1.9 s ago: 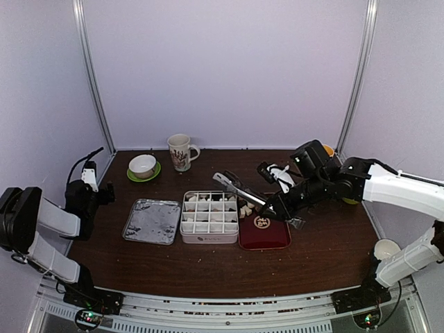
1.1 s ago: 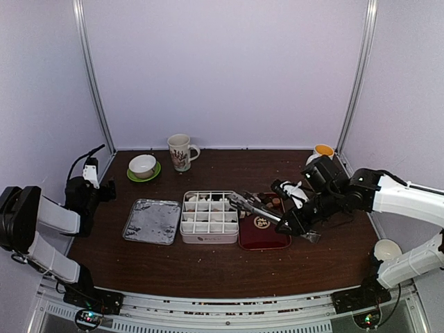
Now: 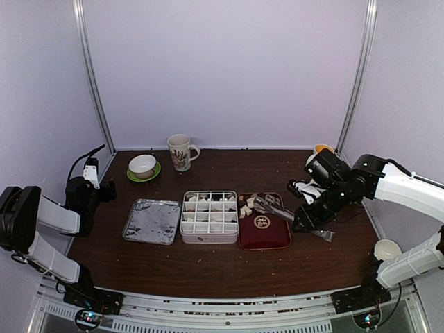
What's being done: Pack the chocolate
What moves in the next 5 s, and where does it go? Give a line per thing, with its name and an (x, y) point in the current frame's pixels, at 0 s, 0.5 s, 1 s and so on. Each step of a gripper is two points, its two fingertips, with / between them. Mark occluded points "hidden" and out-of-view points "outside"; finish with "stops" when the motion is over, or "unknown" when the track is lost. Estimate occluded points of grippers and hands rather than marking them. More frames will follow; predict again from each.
metal tongs: (291, 217) (289, 222) (293, 226) (295, 227) (299, 224) (295, 197) (294, 197) (293, 198) stops
robot's left gripper: (90, 177)/(114, 178) (91, 177)/(114, 179) (85, 151)/(109, 153) (82, 167)/(104, 160) (100, 191)/(120, 182) (94, 192)/(115, 182) (114, 191)/(134, 183) (153, 203)/(170, 200) (177, 212)/(190, 211) (177, 218)/(185, 218) (177, 218)/(178, 218)
robot's right gripper: (293, 230)/(302, 226) (292, 233)/(301, 228) (296, 236)/(304, 231) (299, 238)/(306, 233) (302, 237)/(310, 232) (297, 206)/(305, 202) (294, 195)/(303, 192) (293, 205)/(301, 203) (293, 210)/(301, 207) stops

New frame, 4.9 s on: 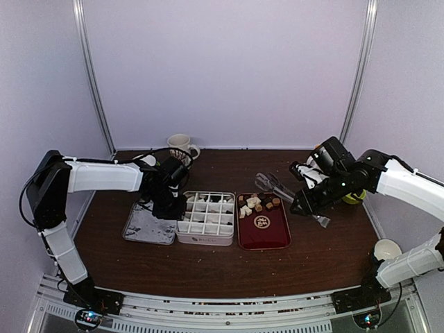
metal tongs: (290, 198) (288, 198) (293, 209) (299, 220) (299, 220) (297, 220) (299, 222) stops
tin box with white dividers: (206, 218) (197, 217) (193, 226) (193, 231) (193, 221) (195, 222) (199, 228) (201, 231) stops
robot's left gripper: (178, 218)/(180, 218) (169, 213)/(169, 213) (170, 209)/(170, 209) (177, 206)/(177, 207) (176, 187)/(176, 188) (172, 198)/(172, 199) (172, 213)/(173, 213) (174, 223)/(175, 224) (173, 212)/(182, 215) (153, 195)/(171, 199) (146, 191)/(171, 196)
robot's right gripper: (291, 211)/(299, 208) (291, 209)/(298, 206) (294, 223)/(301, 218) (302, 234)/(310, 230) (301, 230)/(309, 226) (297, 231)/(305, 227) (298, 232)/(306, 228) stops

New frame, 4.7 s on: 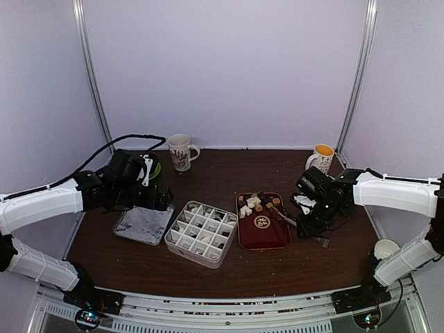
metal tongs: (298, 224) (297, 223) (293, 220) (291, 216) (290, 212) (285, 205) (268, 206) (247, 216) (231, 231) (227, 244) (226, 243)
dark chocolate piece: (268, 200) (268, 200) (268, 200) (267, 199) (266, 196) (258, 186) (235, 187) (209, 200) (192, 221) (190, 238) (188, 239)
robot's left gripper: (147, 192)/(172, 197) (144, 189)/(169, 194) (140, 184)/(166, 189) (140, 185)/(165, 190) (140, 186)/(165, 190) (140, 195)/(165, 199) (141, 198)/(166, 202) (140, 204)/(165, 207) stops
robot's right gripper: (299, 235)/(307, 232) (297, 233)/(305, 230) (293, 229)/(301, 226) (290, 227)/(297, 224) (292, 221)/(298, 218) (288, 211)/(292, 209) (270, 219)/(274, 216) (250, 224)/(253, 221) (237, 247)/(239, 243) (236, 256)/(239, 250) (234, 255)/(238, 248)

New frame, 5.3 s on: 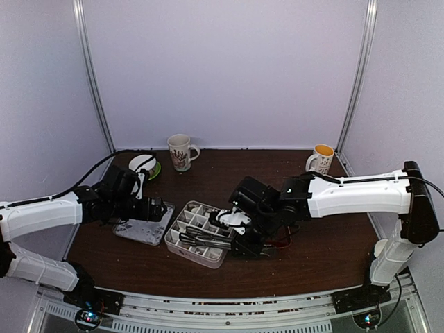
metal tongs: (225, 243) (225, 232) (240, 219) (275, 213) (301, 219) (309, 226) (307, 229) (305, 232) stops
silver tin lid: (144, 221) (144, 221) (144, 221) (144, 221) (144, 221) (144, 221) (144, 221) (144, 221) (145, 221) (148, 223) (154, 222)
robot's left gripper: (141, 207)/(166, 209) (141, 206)/(165, 208) (138, 206)/(163, 208) (143, 211)/(166, 213) (161, 221)/(181, 225) (165, 226)/(184, 230) (157, 222)/(175, 224) (145, 215)/(146, 215) (157, 229)/(157, 229) (171, 234)/(171, 234) (172, 234)/(173, 234)
robot's right gripper: (233, 255)/(237, 247) (230, 249)/(235, 240) (240, 237)/(245, 228) (275, 221)/(282, 216) (304, 229)/(312, 228) (302, 239)/(313, 238) (294, 231)/(314, 229) (259, 227)/(276, 224) (238, 241)/(255, 238) (227, 234)/(244, 234) (226, 217)/(242, 219)

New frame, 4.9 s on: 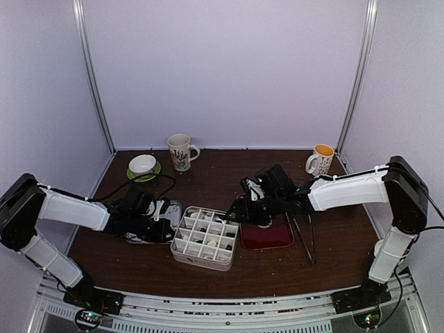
silver tin lid: (154, 222) (154, 222) (154, 222) (154, 222) (155, 221) (147, 209) (139, 183) (153, 174) (171, 182) (187, 194) (190, 197)
robot's left gripper: (176, 236)/(176, 236) (127, 214)/(147, 213) (115, 214)/(128, 214) (122, 224)/(131, 225) (131, 225)/(132, 225) (120, 210)/(120, 210) (108, 187)/(109, 187) (125, 178)/(125, 178) (142, 185)/(142, 185) (160, 192)/(160, 192) (163, 194)/(163, 194)
robot's right gripper: (225, 218)/(242, 220) (232, 203)/(249, 204) (236, 203)/(252, 202) (239, 202)/(255, 201) (240, 202)/(256, 200) (240, 202)/(256, 200) (244, 186)/(259, 179) (260, 173)/(278, 149) (261, 189)/(276, 150) (263, 201)/(273, 158) (265, 203)/(274, 160)

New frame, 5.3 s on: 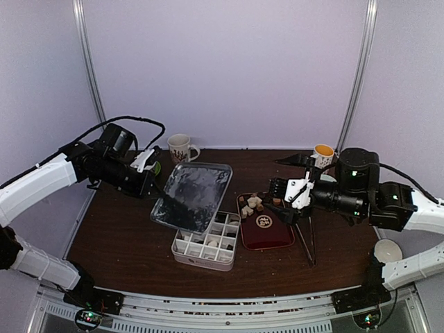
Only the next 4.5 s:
silver tin lid: (191, 198) (194, 203) (200, 208) (203, 211) (204, 212) (204, 214) (204, 210) (205, 205) (207, 202) (209, 198)
robot's left gripper: (164, 195)/(164, 195) (167, 201)/(167, 201) (171, 207)/(171, 207) (176, 206)/(176, 206) (176, 209)/(176, 209) (175, 210)/(177, 210) (171, 195)/(183, 196) (148, 167)/(164, 168) (122, 165)/(137, 161) (124, 170)/(138, 166)
robot's right gripper: (265, 205)/(274, 162) (263, 206)/(271, 163) (254, 219)/(254, 179) (240, 231)/(233, 209) (232, 223)/(230, 215) (232, 221)/(231, 218) (232, 221)/(231, 218) (233, 220)/(233, 217) (228, 207)/(228, 204) (207, 204)/(207, 203)

